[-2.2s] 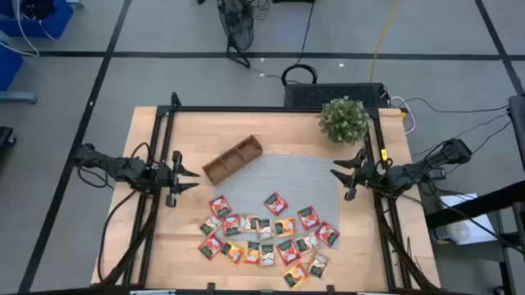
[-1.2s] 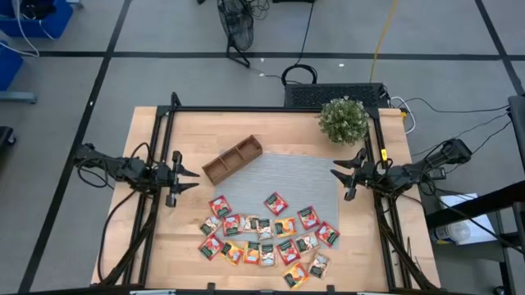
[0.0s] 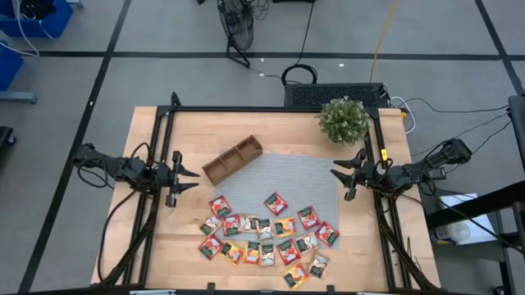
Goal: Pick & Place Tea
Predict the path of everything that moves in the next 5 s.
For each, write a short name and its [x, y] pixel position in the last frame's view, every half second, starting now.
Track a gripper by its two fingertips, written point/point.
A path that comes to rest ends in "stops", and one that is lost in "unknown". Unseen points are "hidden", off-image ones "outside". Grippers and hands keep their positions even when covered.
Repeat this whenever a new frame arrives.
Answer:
robot's right gripper: [330, 170]/[332, 162] [330, 170]/[332, 162] [330, 170]/[332, 162] [330, 170]/[332, 162] [330, 170]/[332, 162] [330, 169]/[332, 162] [325, 176]/[327, 168] [287, 210]/[287, 195] [281, 215]/[278, 201] [280, 214]/[277, 201] [281, 213]/[279, 208]

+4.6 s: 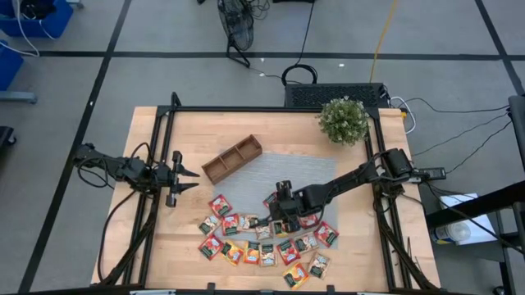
red tea packet: [275, 203] [276, 204] [277, 205] [259, 176] [245, 157] [237, 155] [230, 162] stops
robot's left gripper: [201, 177]/[200, 184] [201, 177]/[200, 185] [201, 177]/[200, 184] [201, 177]/[200, 184] [201, 177]/[200, 185] [201, 177]/[200, 184] [198, 166]/[198, 173] [214, 163]/[215, 171] [226, 153]/[230, 162] [225, 155]/[230, 163] [227, 157]/[228, 157]
robot's right gripper: [280, 215]/[278, 204] [280, 213]/[280, 209] [280, 212]/[280, 212] [259, 187]/[259, 187] [248, 153]/[248, 153] [238, 167]/[238, 167] [232, 165]/[232, 165] stops

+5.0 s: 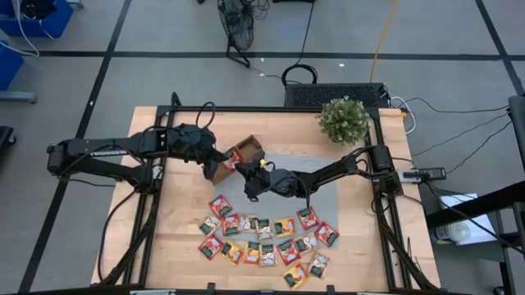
red tea packet: [232, 159] [224, 150] [218, 155] [213, 161] [213, 164] stops
robot's left gripper: [227, 157]/[228, 157] [219, 148]/[219, 148] [210, 155]/[210, 155] [213, 162]/[213, 162] [212, 166]/[212, 166] [214, 169]/[214, 169] [211, 165]/[211, 165] [210, 161]/[210, 161] [211, 162]/[211, 162] [211, 161]/[211, 162] [210, 155]/[214, 164]
robot's right gripper: [234, 165]/[234, 165] [236, 175]/[238, 166] [244, 168]/[250, 155] [257, 161]/[263, 149] stops

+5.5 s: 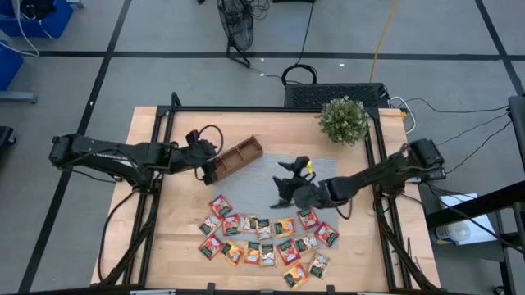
red tea packet: [308, 217] [308, 217] [308, 217] [306, 215] [299, 209] [292, 202] [283, 194] [271, 183] [259, 172] [254, 168] [245, 163]
robot's left gripper: [220, 147]/[224, 158] [228, 149]/[232, 161] [228, 149]/[232, 160] [228, 150]/[232, 161] [228, 150]/[232, 161] [228, 150]/[232, 161] [228, 150]/[232, 160] [243, 155]/[247, 163] [249, 159]/[253, 167] [251, 163]/[252, 166] [247, 158]/[247, 158]
robot's right gripper: [273, 178]/[278, 165] [306, 229]/[305, 214] [312, 229]/[310, 215] [313, 230]/[310, 217] [311, 222]/[311, 221] [302, 213]/[302, 213] [275, 193]/[275, 193] [260, 175]/[260, 175] stops

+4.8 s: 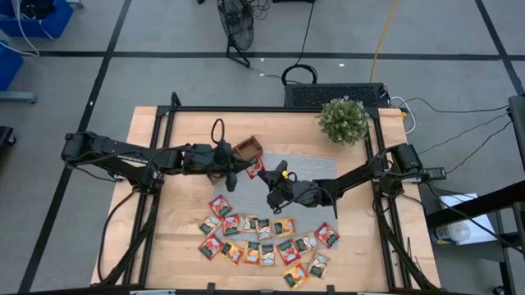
red tea packet: [254, 167] [232, 156] [215, 164] [210, 166] [212, 165] [212, 165] [212, 165] [212, 166] [213, 167] [215, 166] hidden
robot's left gripper: [251, 163]/[251, 163] [229, 154]/[229, 154] [218, 162]/[218, 162] [214, 165]/[214, 165] [210, 163]/[210, 163] [210, 161]/[210, 161] [210, 161]/[210, 162] [209, 160]/[210, 162] [207, 158]/[212, 163] [215, 148]/[220, 154] [221, 155]/[226, 160]
robot's right gripper: [257, 173]/[257, 173] [260, 176]/[261, 174] [261, 176]/[261, 174] [261, 176]/[261, 174] [261, 176]/[261, 174] [261, 176]/[261, 174] [261, 176]/[261, 174] [261, 176]/[261, 174] [261, 176]/[261, 174] [255, 183]/[255, 181] [254, 178]/[254, 176]

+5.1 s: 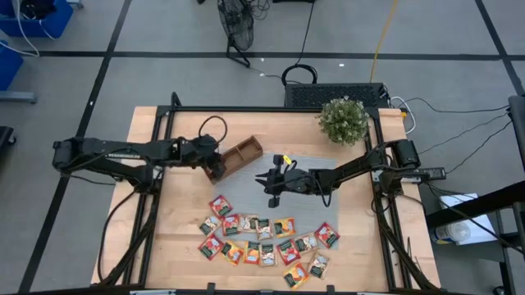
robot's left gripper: [223, 156]/[227, 160] [222, 168]/[225, 173] [214, 171]/[215, 172] [214, 163]/[214, 163] [221, 162]/[221, 162] [220, 169]/[220, 170] [219, 174]/[219, 174] [215, 172]/[215, 172] [218, 163]/[219, 164] [229, 166]/[230, 167] [227, 171]/[227, 174]
robot's right gripper: [254, 178]/[254, 176] [256, 179]/[257, 177] [256, 179]/[257, 177] [256, 179]/[257, 177] [256, 179]/[257, 177] [256, 179]/[257, 177] [256, 179]/[257, 177] [256, 179]/[257, 177] [256, 179]/[257, 177] [257, 184]/[257, 182] [291, 221]/[291, 218]

